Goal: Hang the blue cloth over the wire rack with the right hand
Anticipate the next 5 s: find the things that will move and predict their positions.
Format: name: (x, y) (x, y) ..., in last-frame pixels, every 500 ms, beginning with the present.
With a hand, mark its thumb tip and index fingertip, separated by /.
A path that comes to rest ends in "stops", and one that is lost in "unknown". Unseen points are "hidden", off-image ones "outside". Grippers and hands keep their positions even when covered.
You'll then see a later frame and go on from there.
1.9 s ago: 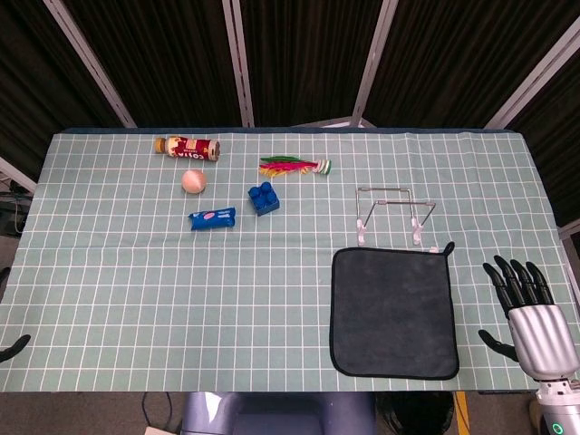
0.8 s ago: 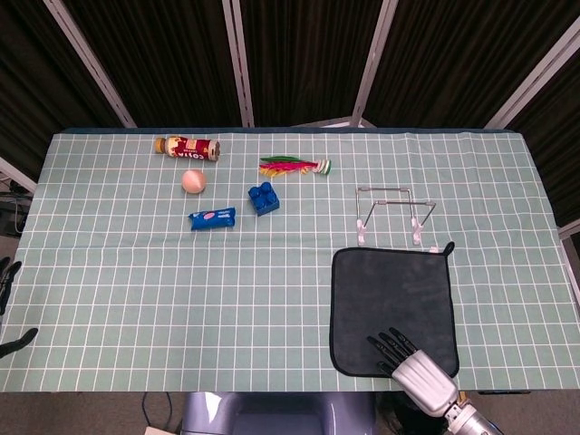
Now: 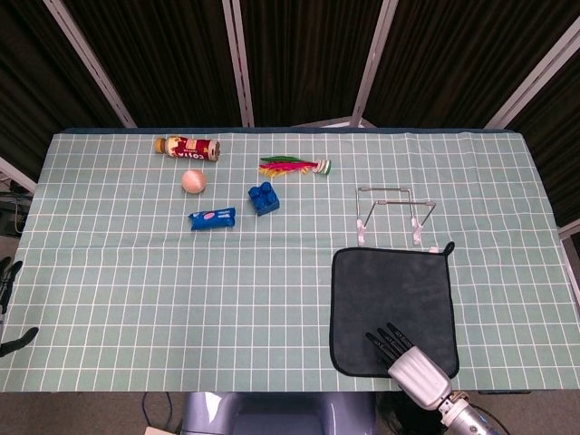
blue and dark grey cloth: (393, 312) (393, 312) (393, 311) (393, 310) (393, 306) (391, 296) (391, 287) (391, 282) stops
right robot hand: (391, 376)/(382, 359) (393, 372)/(385, 357) (394, 368)/(387, 356) (393, 363)/(387, 352) (390, 347)/(386, 335) (388, 311)/(383, 301) (386, 278)/(382, 268) (385, 258)/(381, 249) (387, 250)/(383, 244) stops

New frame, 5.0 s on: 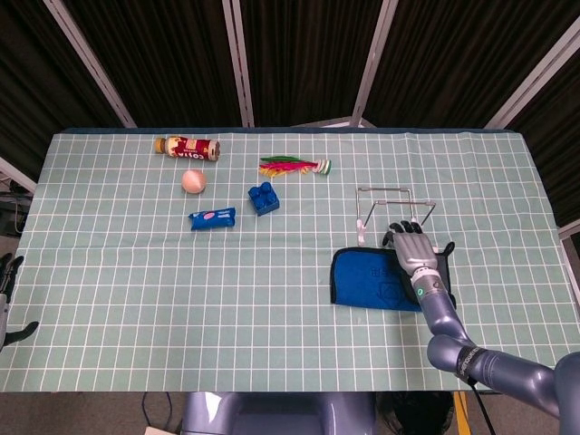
right robot hand: (391, 250)/(383, 244) (396, 256)/(389, 245) (411, 286)/(407, 273) (412, 297)/(407, 288) (411, 296)/(406, 289) (412, 293)/(407, 286) (416, 290)/(412, 281) (435, 283)/(433, 271) (448, 281)/(447, 261) (430, 279)/(428, 229) (379, 283)/(354, 244)

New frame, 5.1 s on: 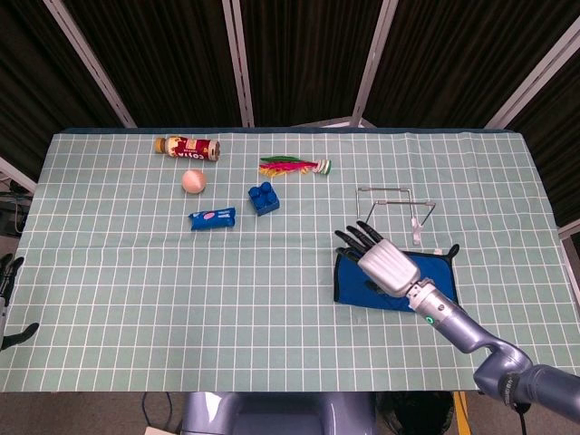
blue and dark grey cloth: (396, 280) (396, 280) (396, 280) (396, 280) (397, 280) (398, 280) (397, 279) (378, 271) (379, 240) (414, 245) (404, 225)
left robot hand: (38, 324)/(23, 258) (35, 323)/(20, 256) (38, 322)/(24, 256) (39, 322)/(25, 256) (40, 323)/(26, 257) (41, 323)/(27, 257) (41, 323)/(27, 257) (40, 325)/(24, 258) (31, 329)/(9, 261) stops
right robot hand: (367, 284)/(337, 250) (336, 284)/(316, 270) (338, 281)/(325, 272) (340, 280)/(330, 274) (342, 278)/(333, 273) (343, 278)/(338, 275) (345, 275)/(341, 271) (358, 256)/(353, 244) (405, 237)/(398, 227) (431, 229)/(426, 217) (426, 209)/(426, 196)

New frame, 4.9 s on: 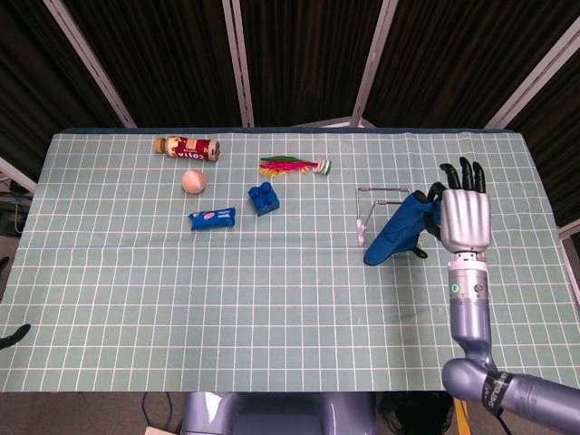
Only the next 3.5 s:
blue and dark grey cloth: (404, 227) (405, 216) (402, 207) (401, 200) (399, 198) (399, 198) (399, 210) (398, 217)
left robot hand: (29, 325)/(7, 257) (28, 323)/(8, 255) (30, 321)/(10, 254) (28, 319)/(9, 253) (27, 318)/(8, 252) (29, 317)/(10, 252) (30, 317)/(11, 251) (42, 322)/(26, 255)
right robot hand: (426, 213)/(425, 199) (428, 193)/(428, 180) (423, 178)/(424, 166) (417, 166)/(418, 154) (414, 160)/(414, 149) (408, 170)/(420, 129) (405, 174)/(424, 114) (432, 248)/(447, 180)

